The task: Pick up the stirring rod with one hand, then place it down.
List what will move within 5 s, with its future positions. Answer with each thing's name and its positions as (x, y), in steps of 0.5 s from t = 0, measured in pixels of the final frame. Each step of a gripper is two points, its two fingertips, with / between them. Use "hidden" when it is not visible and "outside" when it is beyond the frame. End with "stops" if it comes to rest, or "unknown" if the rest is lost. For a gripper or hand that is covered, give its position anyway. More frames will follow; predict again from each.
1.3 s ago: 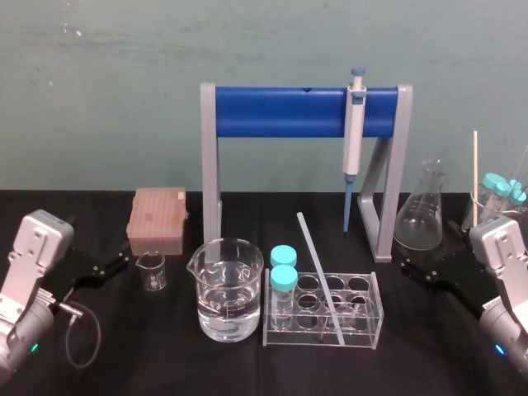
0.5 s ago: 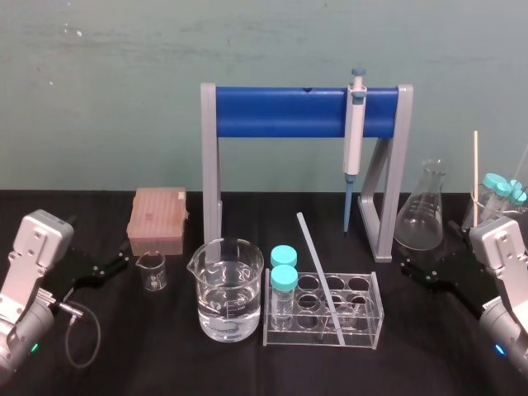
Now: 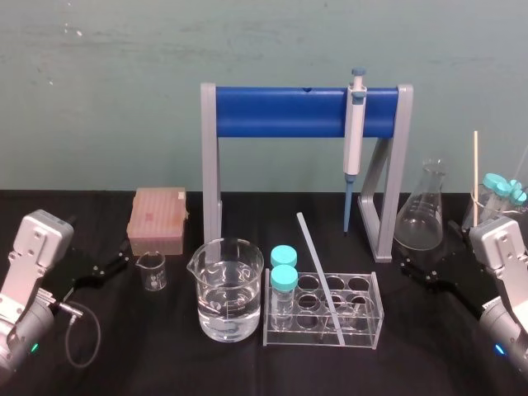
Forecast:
translucent white stirring rod: (321, 279) (321, 279) (321, 279) (321, 279) (321, 279) (321, 279) (321, 279) (322, 279) (323, 273) (326, 244) (358, 191)
robot's right gripper: (401, 247)/(446, 224) (400, 246)/(445, 224) (370, 240)/(405, 221) (320, 256)/(350, 229) (280, 246)/(310, 220) (277, 247)/(307, 221) (279, 245)/(307, 221) (286, 239)/(301, 226) (295, 235)/(298, 232) (308, 196)/(312, 193) (344, 144)/(348, 141)

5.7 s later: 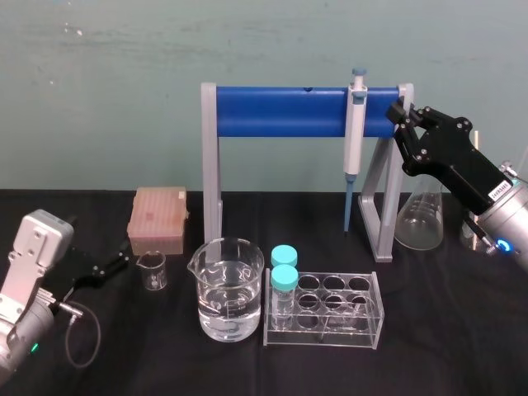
translucent white stirring rod: (396, 157) (395, 159) (395, 161) (393, 163) (392, 165) (391, 166) (390, 168) (377, 190) (353, 227) (342, 241) (333, 253)
robot's right gripper: (390, 104)/(394, 102) (389, 109)/(393, 106) (388, 111)/(391, 109) (385, 113)/(389, 111) (383, 115)/(387, 113) (381, 116)/(385, 113) (379, 117)/(383, 115) (366, 140)/(370, 138) (338, 180)/(341, 177) (325, 194)/(328, 191) (314, 207)/(317, 204)

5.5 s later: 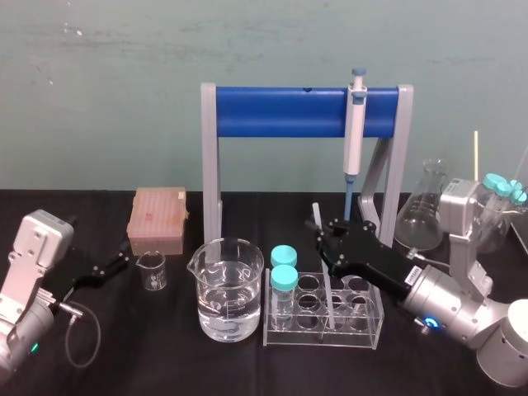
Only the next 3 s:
translucent white stirring rod: (324, 266) (323, 269) (322, 273) (321, 276) (319, 279) stops
robot's right gripper: (304, 223)/(307, 220) (303, 227)/(306, 224) (303, 227)/(306, 224) (294, 231)/(309, 217) (287, 238)/(316, 210) (347, 234)/(384, 212) (403, 225)/(448, 212)

